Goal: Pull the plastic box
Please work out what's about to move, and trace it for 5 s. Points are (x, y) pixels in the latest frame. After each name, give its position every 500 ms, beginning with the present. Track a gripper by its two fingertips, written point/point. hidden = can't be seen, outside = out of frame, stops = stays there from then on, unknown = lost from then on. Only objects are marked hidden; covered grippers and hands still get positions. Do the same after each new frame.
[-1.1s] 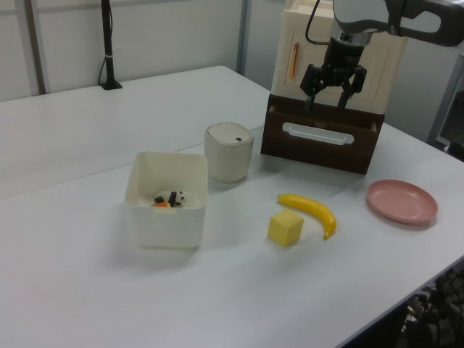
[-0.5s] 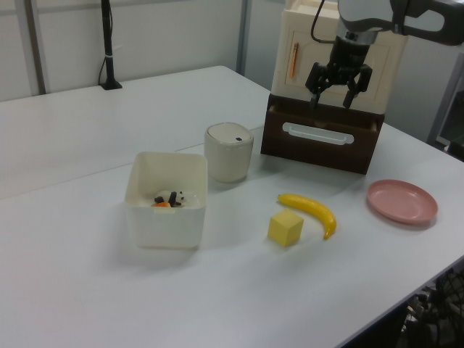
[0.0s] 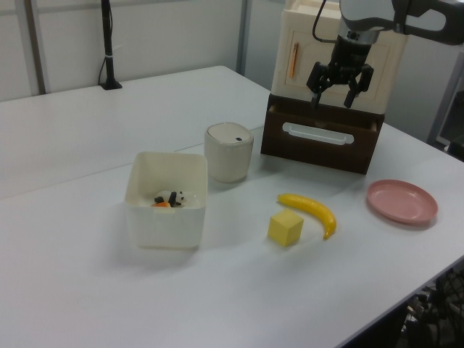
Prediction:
gripper: (347, 106)/(316, 107) (344, 107)/(313, 106) (339, 106)/(312, 108) (318, 106)/(307, 118) (282, 114)/(281, 130) (229, 125)/(226, 142) (203, 154)/(202, 174) (195, 164)/(196, 185) (189, 174)/(190, 196) (193, 174)/(194, 197) (200, 173)/(201, 195)

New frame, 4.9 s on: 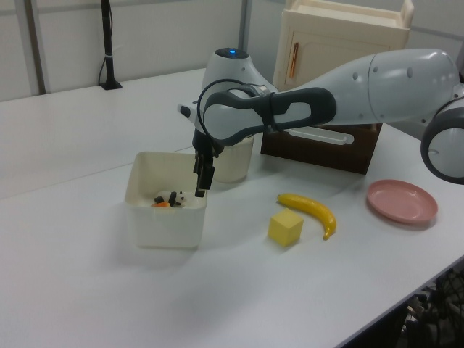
white plastic box: (166, 200) (179, 202) (194, 201) (203, 199) stops
gripper: (198, 173)/(199, 195) (213, 175)/(214, 196) (227, 176)/(228, 197) (237, 173)/(238, 192) (245, 168)/(246, 188) (262, 144)/(259, 164) (315, 116)/(299, 129) (335, 112)/(308, 118) (338, 106)/(310, 111) (319, 107)/(292, 114) (322, 102)/(294, 108)

